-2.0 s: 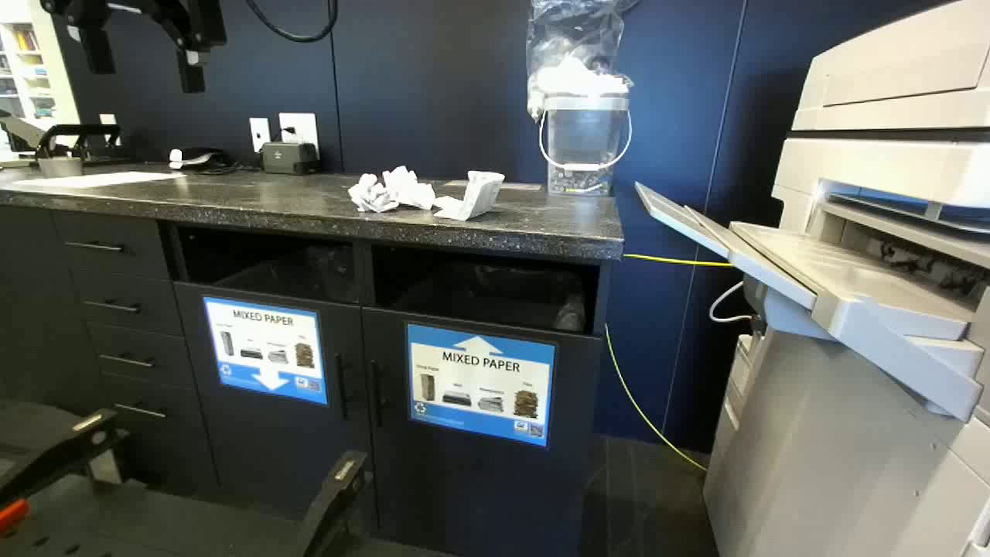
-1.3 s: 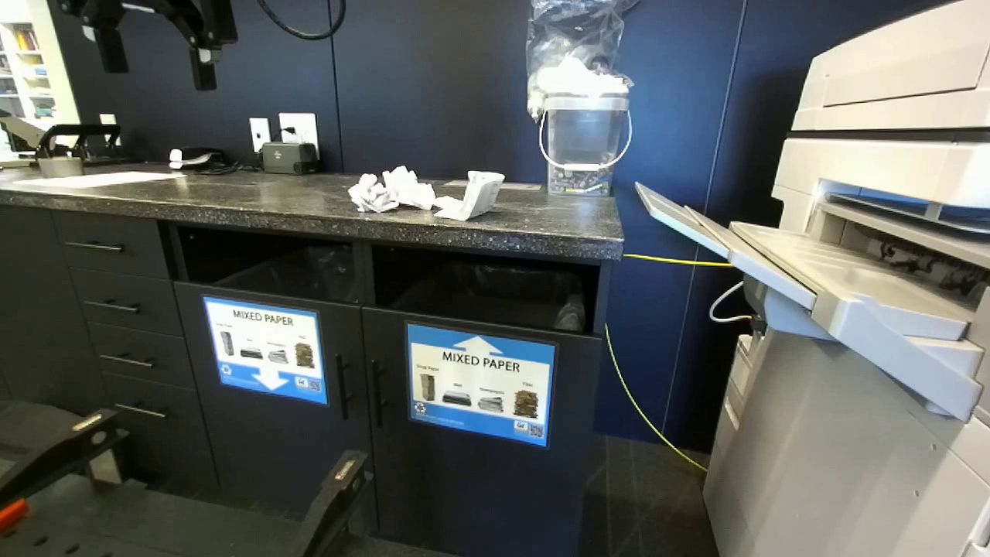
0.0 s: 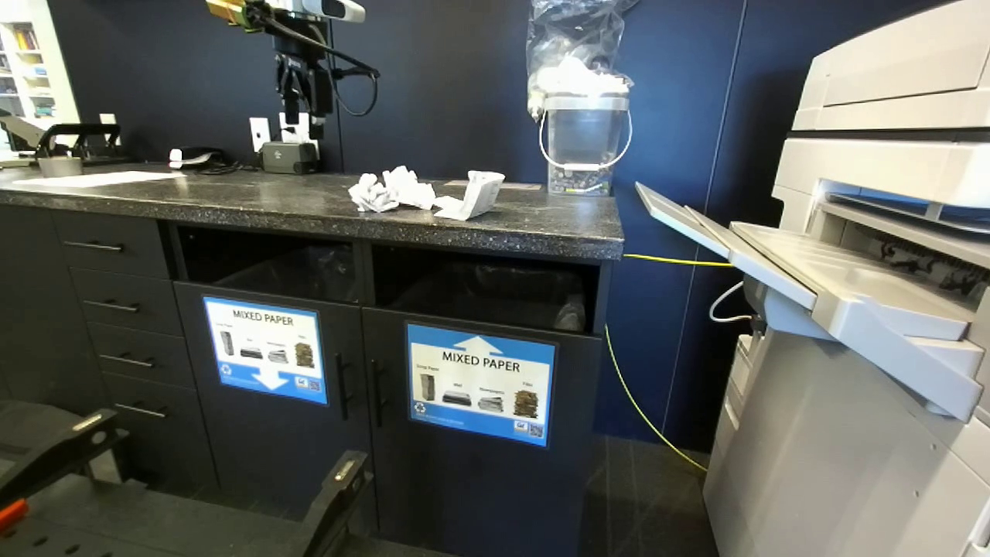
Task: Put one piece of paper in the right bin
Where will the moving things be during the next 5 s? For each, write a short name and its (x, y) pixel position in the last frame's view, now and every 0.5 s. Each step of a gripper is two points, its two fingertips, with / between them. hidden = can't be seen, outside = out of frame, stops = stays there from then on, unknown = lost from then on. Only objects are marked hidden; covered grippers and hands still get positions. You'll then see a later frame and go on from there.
crumpled white paper: (371, 193) (371, 193) (372, 194) (372, 194) (373, 195) (376, 198) (376, 198) (379, 200) (379, 215) (369, 250) (358, 285)
gripper: (318, 138)/(295, 124) (348, 159)/(335, 149) (351, 174)/(344, 167) (368, 191)/(362, 184) (380, 199)/(375, 192) (380, 205)/(377, 201) (379, 205)/(377, 202) (383, 207)/(381, 205) (383, 215)/(378, 213) (371, 239)/(361, 233) (349, 287)/(332, 280)

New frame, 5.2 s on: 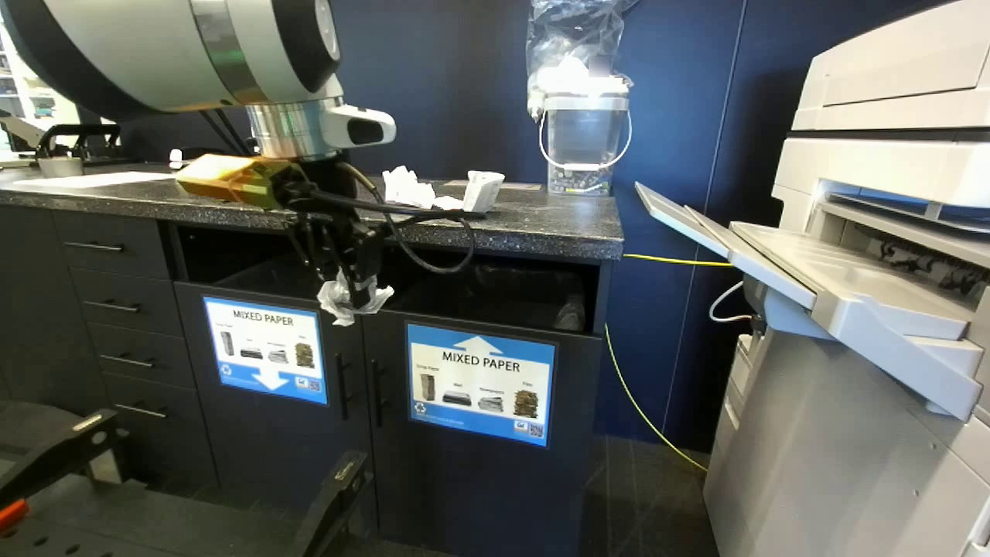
crumpled white paper: (354, 299) (384, 287) (413, 275) hidden hidden hidden hidden hidden hidden hidden hidden
gripper: (361, 302)/(340, 296) (423, 251)/(398, 248) (429, 251)/(405, 247) (429, 306)/(406, 305) (448, 312)/(426, 312) (469, 302)/(449, 302) (484, 278)/(466, 278) (482, 289)/(464, 289) (482, 294)/(464, 294) (482, 300)/(464, 300) (490, 301)/(454, 299)

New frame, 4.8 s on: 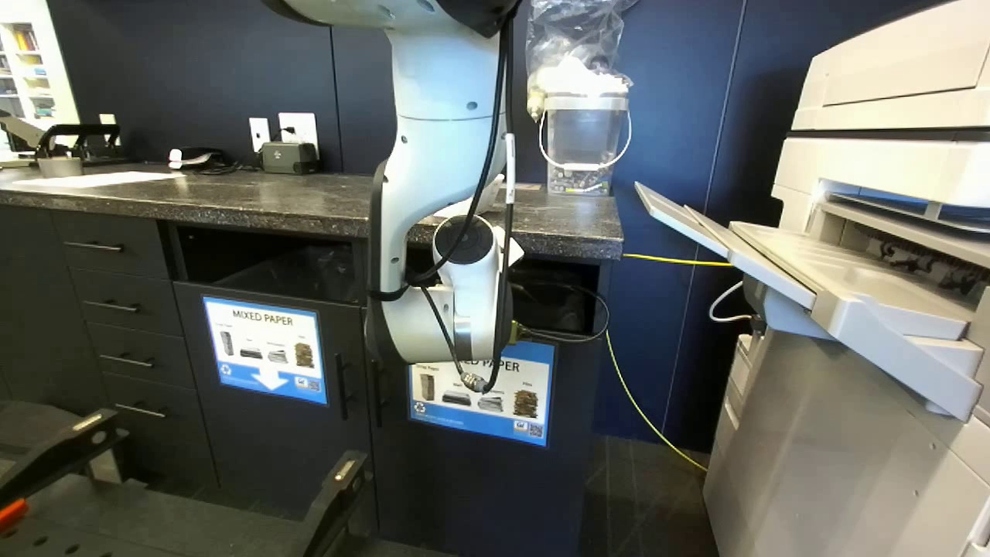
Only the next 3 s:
gripper: (485, 301)/(458, 300) (494, 300)/(451, 297) (502, 308)/(458, 304) (509, 299)/(461, 299) (506, 275)/(453, 282) (488, 287)/(424, 291) (535, 278)/(458, 288)

